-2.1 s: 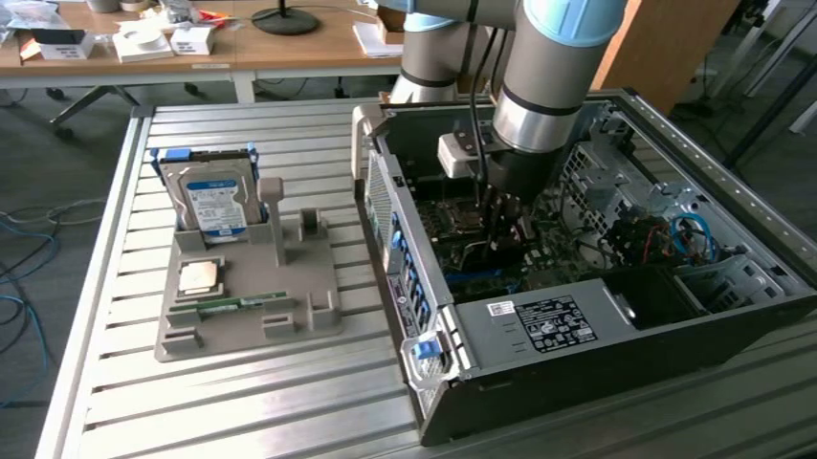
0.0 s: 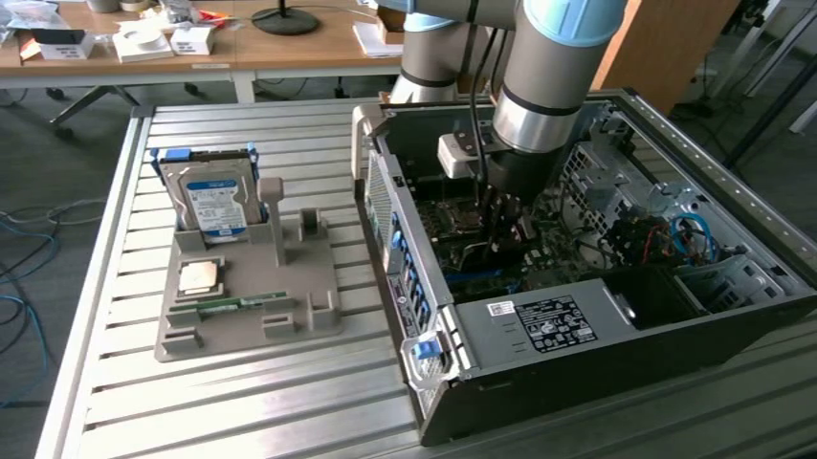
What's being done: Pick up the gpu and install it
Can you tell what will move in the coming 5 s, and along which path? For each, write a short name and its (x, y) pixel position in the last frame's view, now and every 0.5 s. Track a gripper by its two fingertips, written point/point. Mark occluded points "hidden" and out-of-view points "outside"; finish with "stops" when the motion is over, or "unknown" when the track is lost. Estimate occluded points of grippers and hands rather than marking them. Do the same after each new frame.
gripper: (486, 241)/(493, 255) (488, 236)/(495, 249) (491, 226)/(498, 240) (494, 216)/(501, 230) (498, 206)/(505, 220) (499, 203)/(506, 217) (499, 203)/(506, 217) (499, 203)/(506, 217) (502, 209)/(503, 212) stops

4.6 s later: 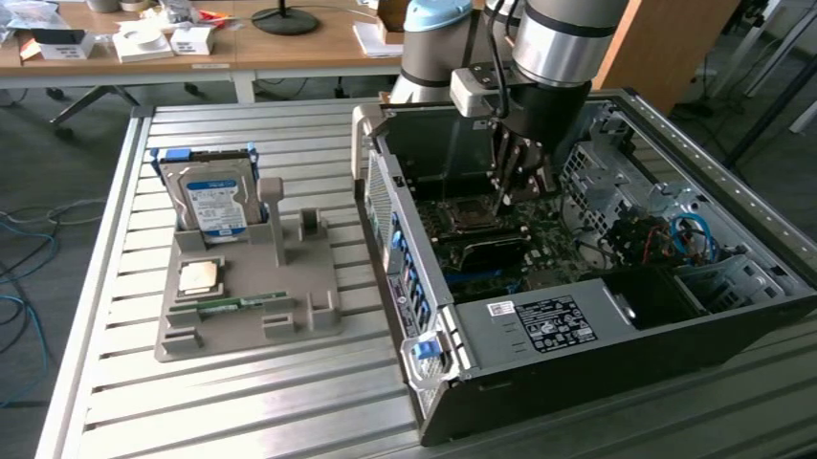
gripper: (502, 210)/(502, 210) (500, 210)/(500, 210) (492, 211)/(492, 211) (492, 211)/(492, 212) (491, 215)/(491, 216) (489, 220)/(489, 220) (488, 223)/(488, 223) (487, 226)/(487, 226) stops

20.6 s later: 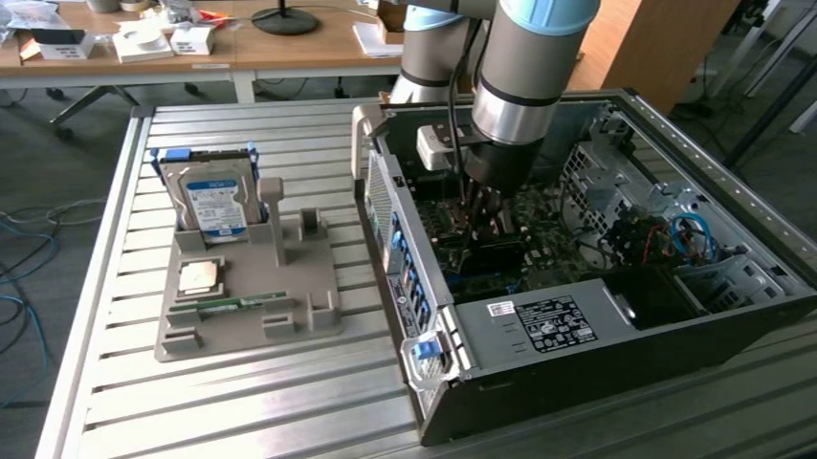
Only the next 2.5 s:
gripper: (472, 243)/(473, 244) (473, 242)/(473, 243) (474, 238)/(474, 239) (476, 233)/(476, 234) (478, 225)/(478, 225) (481, 216)/(481, 216)

